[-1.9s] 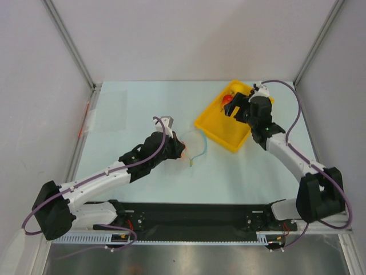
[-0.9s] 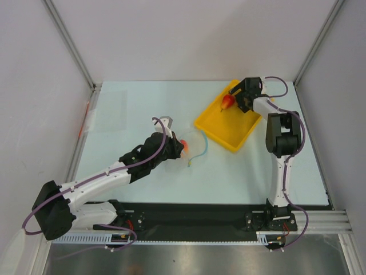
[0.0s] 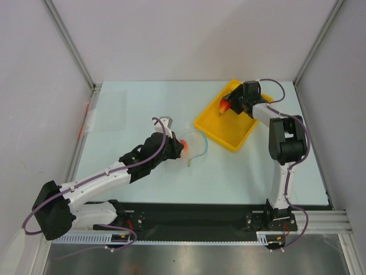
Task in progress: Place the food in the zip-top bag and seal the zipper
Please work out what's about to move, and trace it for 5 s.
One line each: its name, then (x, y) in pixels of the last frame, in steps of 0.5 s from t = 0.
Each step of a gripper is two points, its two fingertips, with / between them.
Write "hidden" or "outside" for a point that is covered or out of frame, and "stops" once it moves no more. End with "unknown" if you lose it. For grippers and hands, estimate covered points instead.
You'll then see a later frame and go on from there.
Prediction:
red pear: (225, 105) (211, 112) (197, 134) (193, 139) (189, 143) (190, 150) stops
dark grape bunch: hidden (258, 97) (258, 97) (258, 97) (258, 97) (258, 97) (258, 97) hidden (256, 98) (255, 100) (242, 100)
green pepper: hidden hidden (246, 101) (246, 101) (246, 101) (246, 101) (246, 101) (246, 101) (246, 103) (244, 110) (242, 112)
robot's right gripper: (224, 98)/(230, 106) (210, 104)/(218, 108) (194, 130)/(204, 129) (186, 136)/(197, 133) (185, 138)/(200, 135) (200, 125)/(217, 124) (233, 110)/(250, 114) (253, 95)/(270, 97) (249, 95)/(262, 96) (255, 102)/(259, 102) (244, 97)/(247, 98)

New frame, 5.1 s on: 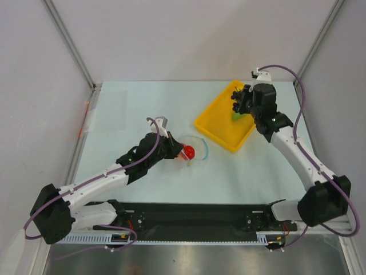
clear zip-top bag: (185, 152) (185, 152) (191, 155) (192, 157) (184, 169) (181, 170) (182, 169) (202, 159) (197, 163) (193, 159) (192, 160)
red pear: (188, 152) (188, 153) (193, 158) (198, 158) (188, 165) (188, 169) (185, 170) (211, 157) (204, 164) (199, 164) (198, 164)
orange peach: (179, 151) (179, 151) (183, 157) (183, 160) (174, 173) (172, 175) (173, 174) (195, 160) (189, 164) (184, 164) (183, 164)
dark grape bunch: (239, 100) (207, 133) (193, 143) (196, 143) (190, 148) (190, 152) (189, 156) (205, 147) (198, 152) (196, 152) (194, 152)
robot's left gripper: (182, 145)/(182, 145) (182, 146)/(182, 146) (186, 150)/(186, 150) (188, 147)/(188, 147) (192, 152)/(192, 152) (189, 147)/(189, 147) (189, 148)/(189, 148) (206, 144)/(206, 144) (192, 150)/(192, 150) (190, 147)/(190, 147) (186, 147)/(186, 147)
robot's right gripper: (239, 100)/(242, 100) (205, 133)/(207, 132) (193, 145)/(194, 142) (194, 146)/(196, 144) (186, 152)/(188, 150) (185, 153)/(186, 151) (182, 156)/(183, 155) (201, 146)/(203, 144) (192, 152)/(201, 147) (201, 142)/(208, 139) (208, 148)/(216, 146)

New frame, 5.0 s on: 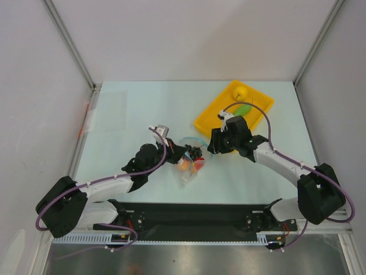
clear zip-top bag: (192, 160) (191, 160) (202, 158) (206, 156) (208, 155) (209, 155) (218, 160) (218, 160) (217, 159) (216, 158) (211, 159)
red pear: (198, 164) (197, 164) (205, 159) (210, 156) (215, 159) (216, 160) (221, 166) (221, 167) (221, 167) (217, 167) (212, 166)
orange peach: (183, 164) (182, 164) (193, 163) (199, 160) (203, 161) (204, 160) (208, 159) (209, 159) (208, 159) (206, 157) (203, 159)
dark grape bunch: (194, 152) (193, 151) (203, 146) (205, 146) (207, 147) (208, 146) (222, 150) (222, 151) (222, 151) (221, 151) (220, 154)
robot's left gripper: (186, 148)/(186, 148) (189, 148)/(189, 148) (214, 149)/(214, 149) (208, 153)/(208, 153) (199, 148)/(201, 149) (189, 145)/(201, 153) (180, 148)/(194, 157) (188, 152)/(200, 163) (192, 153)/(203, 166) (203, 166)/(209, 180) (210, 170)/(212, 179)
robot's right gripper: (208, 149)/(216, 147) (207, 152)/(207, 152) (210, 141)/(210, 141) (218, 139)/(218, 139) (216, 144)/(216, 144) (210, 145)/(221, 144) (213, 143)/(224, 140) (222, 154)/(233, 153) (226, 160)/(234, 160) (224, 160)/(224, 160) (215, 159)/(215, 159)

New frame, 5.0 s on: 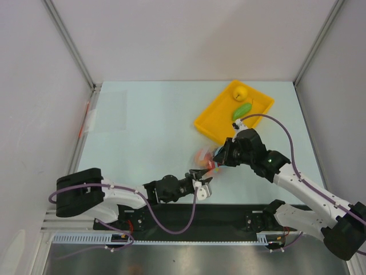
clear zip-top bag: (210, 159) (209, 159) (208, 160) (208, 160) (206, 163) (205, 165) (202, 167) (199, 168) (200, 171) (202, 174) (203, 178)
red pear: (212, 166) (208, 166) (205, 167) (201, 168) (200, 170) (199, 172) (195, 172) (191, 172) (192, 175) (194, 177) (194, 181)
orange peach: (202, 159) (200, 159) (198, 159) (196, 159) (196, 160) (195, 161) (193, 163) (190, 164) (191, 168) (192, 171) (192, 174)
dark grape bunch: (220, 155) (218, 157) (216, 159) (215, 161) (214, 164) (213, 167) (209, 170) (205, 172) (206, 174) (208, 176) (209, 180)
robot's left gripper: (210, 170)/(213, 177) (211, 167)/(211, 167) (205, 165)/(205, 165) (198, 162)/(198, 162) (198, 167)/(198, 167) (198, 168)/(198, 168) (197, 167)/(197, 167) (185, 163)/(185, 163) (167, 148)/(167, 149) (184, 157)/(190, 169) (191, 162)/(195, 173)
robot's right gripper: (214, 159)/(214, 159) (209, 158)/(211, 158) (213, 149)/(219, 149) (203, 154)/(208, 144) (201, 167)/(202, 154) (198, 170)/(198, 161) (198, 167)/(198, 166) (196, 166)/(196, 165) (199, 168)/(199, 167) (200, 167)/(200, 166) (199, 170)/(199, 169)

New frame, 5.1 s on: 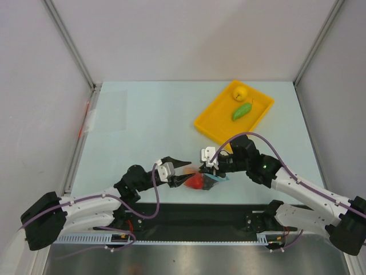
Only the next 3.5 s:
clear zip-top bag: (203, 178) (199, 178) (186, 171) (172, 165) (181, 160) (199, 153) (204, 158) (200, 174)
red pear: (194, 181) (190, 180) (178, 174) (163, 167) (173, 162) (191, 153) (195, 158) (190, 175)
orange peach: (192, 174) (188, 176) (176, 169) (164, 163) (177, 163) (196, 156) (202, 155) (201, 162)
dark grape bunch: (209, 181) (205, 180) (193, 175) (180, 170) (190, 164) (208, 157) (214, 162) (212, 177)
robot's left gripper: (192, 163)/(195, 173) (194, 168)/(194, 168) (169, 155)/(169, 155) (152, 148)/(152, 148) (159, 148)/(159, 148) (168, 140)/(185, 146) (144, 137)/(161, 134) (136, 148)/(151, 142)
robot's right gripper: (199, 171)/(199, 169) (198, 171)/(198, 170) (194, 167)/(194, 166) (196, 169)/(196, 168) (204, 162)/(205, 161) (226, 140)/(233, 138) (243, 125)/(263, 130) (259, 127)/(278, 138)

